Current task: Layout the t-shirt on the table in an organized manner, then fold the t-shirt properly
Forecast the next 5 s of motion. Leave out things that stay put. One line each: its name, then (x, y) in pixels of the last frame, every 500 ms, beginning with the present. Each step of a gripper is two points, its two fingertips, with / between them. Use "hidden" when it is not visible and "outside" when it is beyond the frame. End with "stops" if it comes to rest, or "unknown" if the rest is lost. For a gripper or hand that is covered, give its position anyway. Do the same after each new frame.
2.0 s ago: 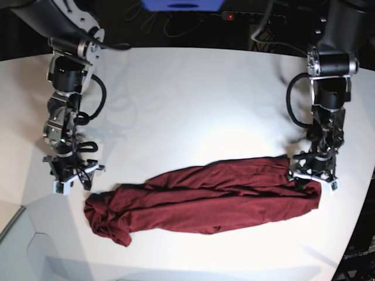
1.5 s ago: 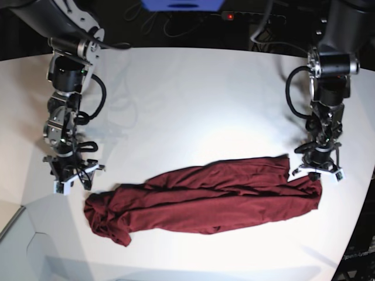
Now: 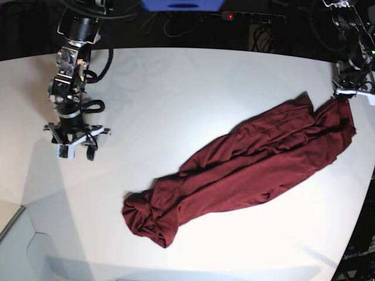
dark red t-shirt: (245, 168) (245, 168) (245, 168) (245, 168) (245, 167) (246, 166) (248, 164) (255, 161) stops
robot's left gripper: (343, 100)/(339, 104) (355, 94)/(348, 103) (354, 108)/(348, 115) (351, 109)/(344, 116) (348, 111)/(347, 111) (368, 134)/(367, 134) outside outside outside outside outside
robot's right gripper: (92, 161)/(75, 159) (92, 158)/(76, 156) (90, 158)/(74, 156) (88, 158)/(71, 157) (88, 158)/(72, 157) (95, 164)/(79, 163) (121, 189)/(103, 192) (152, 201)/(132, 206) (178, 197)/(158, 205) (167, 197)/(148, 203) (162, 198)/(149, 201)

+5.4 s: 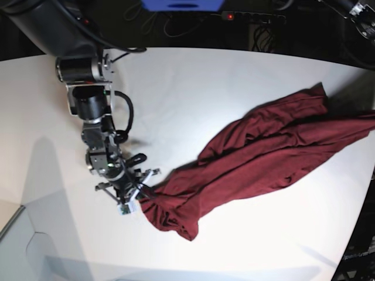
dark red t-shirt: (254, 160) (270, 150) (271, 147) (271, 147) (269, 150) (260, 168) (246, 166) (235, 162) (235, 165) stops
robot's right gripper: (143, 199)/(143, 199) (97, 229)/(96, 229) (175, 187)/(159, 195) (182, 178)/(164, 186) (146, 210)/(145, 210) (108, 240)/(107, 240) (78, 234)/(77, 234) (74, 212)/(73, 212) (91, 227)/(90, 228) (103, 250)/(102, 250) (107, 243)/(94, 244)

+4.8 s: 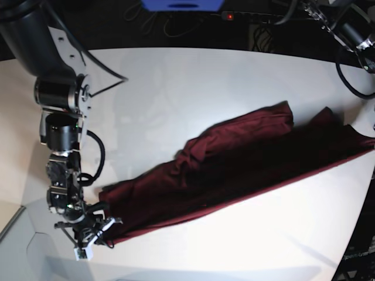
dark red t-shirt: (237, 169) (237, 165) (237, 163) (237, 163) (237, 163) (237, 163) (236, 163) (231, 164) (226, 163) (218, 156) (210, 149)
robot's left gripper: outside outside outside outside outside outside outside outside outside outside/(374, 158) outside
robot's right gripper: (101, 244)/(100, 244) (111, 228)/(92, 229) (146, 194)/(127, 196) (149, 187)/(136, 188) (128, 210)/(126, 210) (141, 180)/(130, 181) (147, 193)/(134, 194) (139, 200)/(138, 200) (119, 181)/(118, 181) (124, 138)/(123, 138) (113, 106)/(112, 106)

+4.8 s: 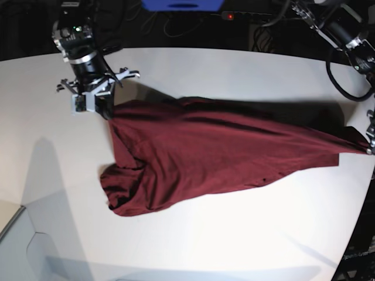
dark red t-shirt: (212, 151) (206, 145) (205, 140) (205, 135) (205, 134) (205, 134) (205, 134) (205, 134) (205, 134) (212, 127) (214, 126)
robot's left gripper: outside (372, 138)/(372, 138) (364, 119)/(364, 119) (356, 105)/(355, 106) (358, 98)/(358, 98) (361, 105)/(356, 113) (373, 137)/(368, 146) (335, 128)/(328, 135) (327, 106)/(320, 113) (340, 97)/(331, 103) (356, 131)/(348, 138)
robot's right gripper: (111, 119)/(110, 119) (100, 100)/(99, 100) (95, 92)/(94, 92) (99, 74)/(99, 74) (101, 74)/(100, 74) (91, 77)/(84, 76) (69, 92)/(62, 90) (93, 121)/(83, 119) (110, 118)/(108, 118) (110, 92)/(107, 92) (104, 127)/(102, 127)

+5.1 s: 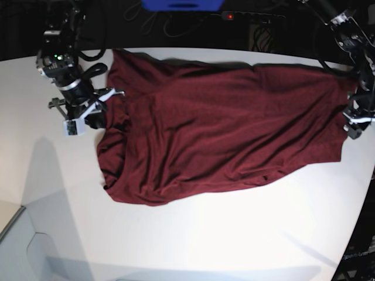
robot's left gripper: (359, 132)/(352, 139) (360, 145)/(354, 154) (342, 158)/(334, 165) (335, 158)/(330, 162) (334, 169)/(333, 169) (304, 147)/(303, 147) (297, 99)/(296, 99) (309, 94)/(289, 99) (357, 109)/(345, 120) (350, 123)/(340, 133) (343, 127)/(335, 136)
robot's right gripper: (105, 128)/(99, 128) (120, 128)/(108, 130) (117, 119)/(105, 121) (115, 120)/(104, 122) (116, 118)/(104, 120) stops

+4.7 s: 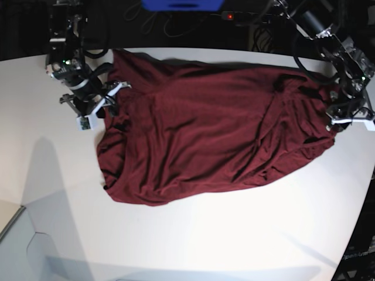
dark red t-shirt: (210, 126) (210, 126) (213, 127) (219, 129) (225, 132) (230, 138) (232, 140) (228, 139) (227, 138) stops
robot's left gripper: (344, 124)/(336, 133) (340, 125)/(332, 134) (338, 129)/(336, 132) (354, 152)/(354, 152) (366, 213)/(366, 213) (340, 254)/(340, 254) (353, 275)/(353, 275) (342, 233)/(342, 234) (331, 194)/(331, 194) (358, 225)/(358, 225) (355, 207)/(346, 223)
robot's right gripper: (117, 116)/(106, 118) (116, 116)/(105, 118) (116, 116)/(105, 118) (116, 116)/(105, 118) (112, 116)/(101, 118) (110, 109)/(99, 111) (109, 110)/(98, 112) (110, 107)/(99, 109) (110, 111)/(99, 113) (110, 109)/(99, 111) (109, 107)/(98, 109)

